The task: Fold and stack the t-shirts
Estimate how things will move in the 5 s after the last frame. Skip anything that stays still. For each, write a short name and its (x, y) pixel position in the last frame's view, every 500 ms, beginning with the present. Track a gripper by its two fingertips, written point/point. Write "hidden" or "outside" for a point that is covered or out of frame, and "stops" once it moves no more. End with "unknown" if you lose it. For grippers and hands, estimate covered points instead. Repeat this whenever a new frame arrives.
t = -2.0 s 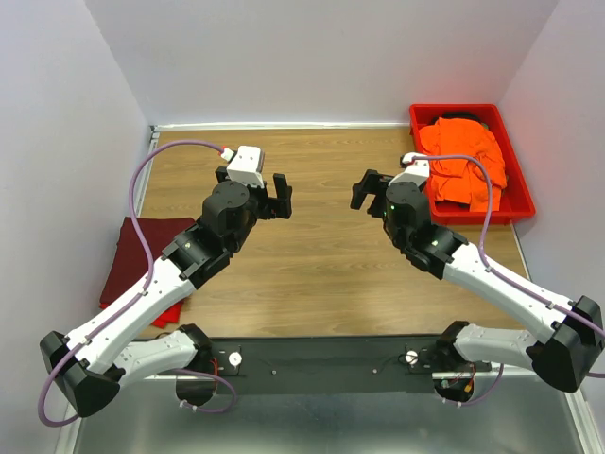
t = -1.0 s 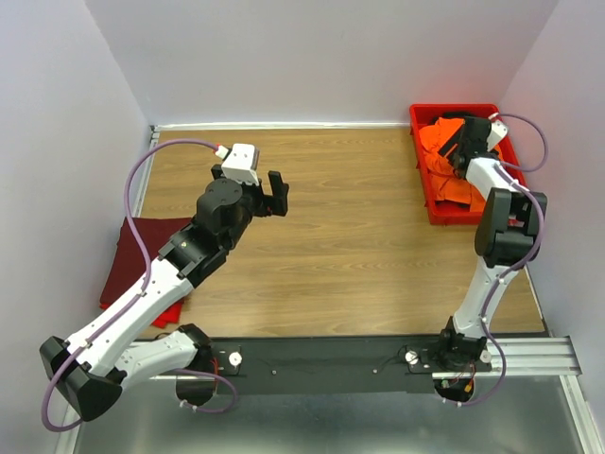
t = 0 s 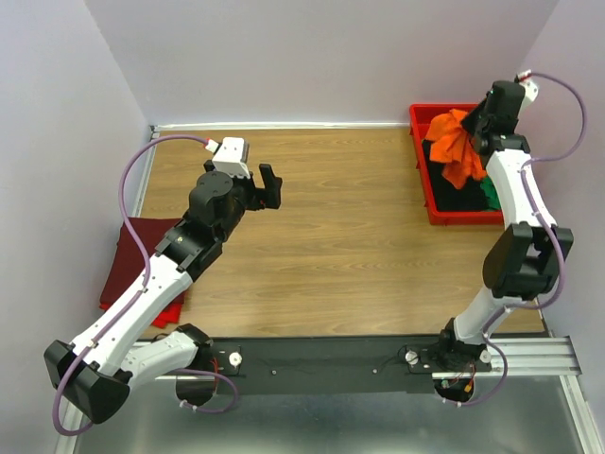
orange t-shirt: (458, 146) (352, 138) (408, 133) (482, 111) (423, 158) (416, 159) (416, 159) (401, 151) (356, 147) (339, 175) (337, 205)
black t-shirt: (457, 166) (364, 170) (410, 176) (455, 137) (448, 161) (448, 161) (448, 161) (447, 160) (445, 158) stops
robot's left gripper: (245, 176)/(280, 178) (246, 181)/(281, 180) (246, 187)/(280, 185) (246, 187)/(280, 185) (249, 191)/(282, 190) (251, 193)/(283, 192) (251, 192)/(284, 191) (248, 190)/(281, 189) (238, 187)/(271, 183) (236, 186)/(269, 181) (231, 186)/(264, 181)
robot's right gripper: (469, 116)/(469, 116) (366, 104)/(366, 104) (432, 104)/(432, 104) (504, 57)/(504, 57) (446, 136)/(460, 144) (430, 153)/(448, 163) (433, 152)/(433, 152) (423, 88)/(423, 88) (352, 73)/(352, 73) (316, 111)/(337, 110) (384, 138)/(412, 147)

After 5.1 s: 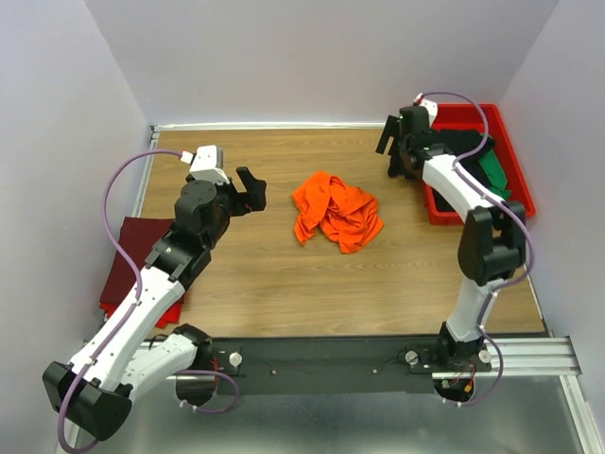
orange t-shirt: (337, 211) (337, 211) (337, 211) (337, 211) (337, 211) (337, 211) (337, 211) (337, 211) (339, 205) (346, 197) (357, 186)
black t-shirt: (442, 157) (442, 157) (449, 159) (460, 164) (457, 168) stops
robot's left gripper: (231, 186)/(264, 181) (230, 186)/(263, 181) (231, 186)/(264, 182) (234, 187)/(266, 183) (248, 194)/(277, 190) (261, 222)/(285, 215) (259, 220)/(283, 213) (259, 220)/(283, 213) (259, 220)/(284, 213) (271, 215)/(293, 209) (292, 220)/(314, 216)
robot's right gripper: (383, 145)/(411, 153) (399, 139)/(413, 144) (432, 138)/(432, 138) (487, 149)/(488, 150) (472, 143)/(494, 161) (352, 201)/(371, 205) (317, 215)/(335, 218) (311, 218)/(326, 221) (316, 212)/(316, 212) (357, 123)/(357, 123) (378, 110)/(378, 110)

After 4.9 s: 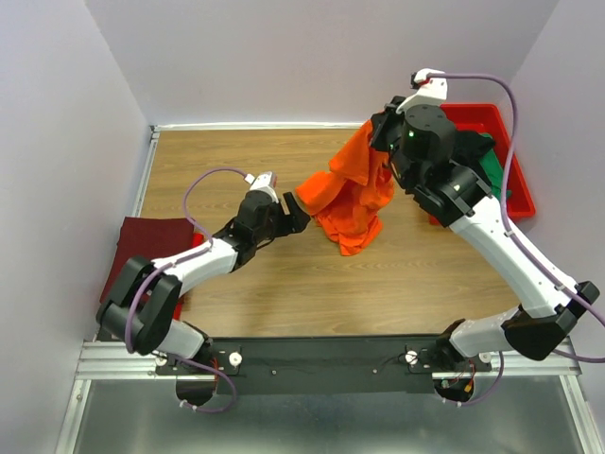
orange t-shirt: (355, 187) (362, 180) (377, 174) (381, 169) (382, 166) (380, 168) (354, 173) (315, 177) (310, 108) (310, 134) (309, 174)
robot's left gripper: (288, 221)/(310, 216) (307, 219)/(327, 216) (320, 201)/(339, 199) (333, 199)/(352, 198) (337, 194)/(350, 193) (325, 186)/(325, 186) (274, 155)/(274, 155) (234, 119)/(234, 119) (223, 45)/(223, 45) (232, 155)/(241, 150) (220, 206)/(230, 197)
robot's right gripper: (375, 115)/(375, 115) (388, 100)/(388, 100) (398, 86)/(398, 86) (401, 81)/(401, 81) (401, 76)/(401, 76) (410, 77)/(410, 77) (431, 71)/(431, 71) (406, 77)/(406, 77) (398, 35)/(398, 35) (388, 153)/(390, 154) (380, 201)/(397, 212)

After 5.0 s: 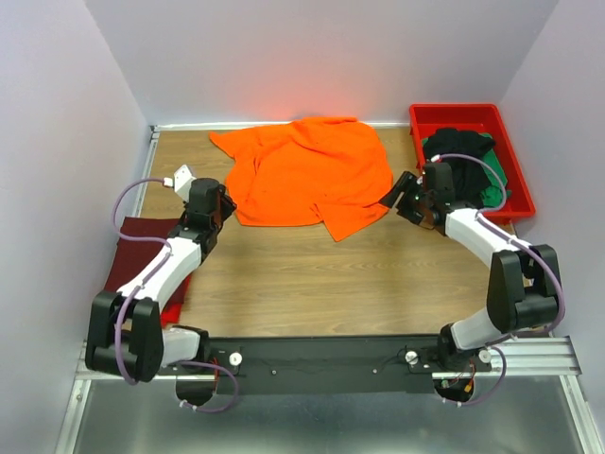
orange t-shirt: (309, 174) (309, 174) (309, 175) (317, 179) (319, 180) (320, 181) (320, 180) (320, 180) (320, 177) (321, 165) (323, 163)
robot's left gripper: (220, 206)/(229, 197) (223, 210)/(231, 202) (223, 208)/(230, 200) (224, 213)/(232, 205) (228, 220)/(237, 212) (244, 198)/(251, 192) (245, 203)/(251, 197) (250, 208)/(257, 203) (250, 204)/(250, 204) (250, 157)/(251, 157) (250, 176)/(259, 171)
robot's right gripper: (380, 201)/(397, 212) (331, 223)/(350, 226) (340, 226)/(343, 226) (386, 229)/(386, 229) (403, 224)/(403, 224) (397, 212)/(397, 212) (398, 203)/(398, 203) (398, 202)/(398, 202) (398, 198)/(398, 198) (399, 157)/(399, 157) (407, 165)/(407, 165)

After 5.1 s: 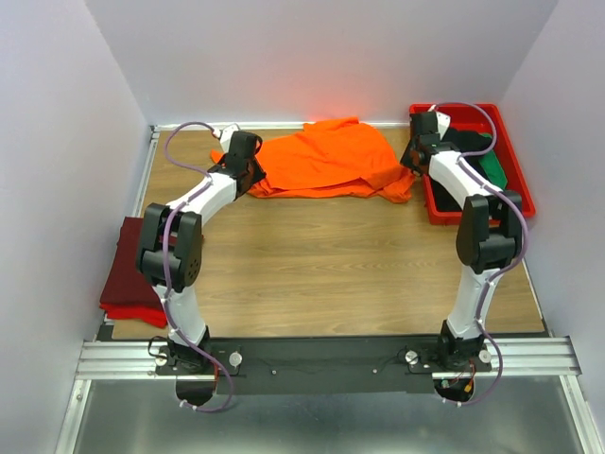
orange t-shirt: (323, 163) (323, 163) (323, 163) (323, 163) (323, 166) (320, 180) (325, 193) (333, 172) (321, 168) (313, 138) (317, 84)
robot's left gripper: (251, 176)/(258, 172) (261, 188)/(267, 184) (263, 193)/(270, 189) (269, 190)/(270, 189) (262, 186)/(262, 186) (228, 222)/(228, 222) (226, 232)/(226, 232) (208, 173)/(208, 173) (200, 117)/(200, 117) (210, 33)/(210, 33) (196, 57)/(196, 57)
robot's right gripper: (410, 163)/(410, 163) (409, 162)/(409, 162) (407, 162)/(407, 162) (407, 162)/(407, 162) (411, 165)/(411, 165) (415, 212)/(415, 212) (422, 216)/(422, 216) (438, 151)/(438, 151) (439, 79)/(439, 79) (402, 36)/(402, 36) (425, 39)/(425, 39)

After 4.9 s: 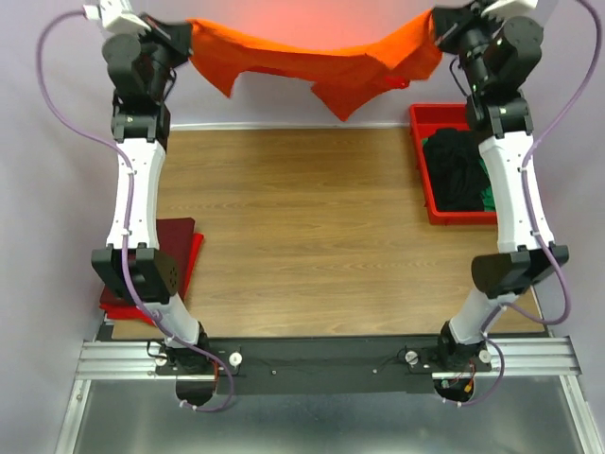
orange t-shirt: (317, 64) (318, 163) (318, 176) (319, 190) (320, 193) (320, 193) (320, 193) (320, 193) (320, 194) (323, 198) (324, 199)
robot's left gripper: (186, 24)/(186, 24) (223, 180)/(223, 180) (222, 203)/(222, 203) (218, 225)/(224, 218) (205, 240)/(216, 229) (216, 250)/(223, 242) (219, 243)/(219, 243) (219, 241)/(219, 241) (218, 241)/(218, 241) (215, 245)/(217, 242) (219, 252)/(225, 246)
robot's right gripper: (434, 8)/(434, 8) (401, 190)/(401, 190) (400, 228)/(400, 228) (397, 238)/(403, 242) (398, 237)/(409, 244) (400, 241)/(411, 248) (400, 255)/(411, 262) (395, 268)/(402, 273) (402, 269)/(402, 269) (404, 277)/(404, 277) (403, 278)/(403, 278)

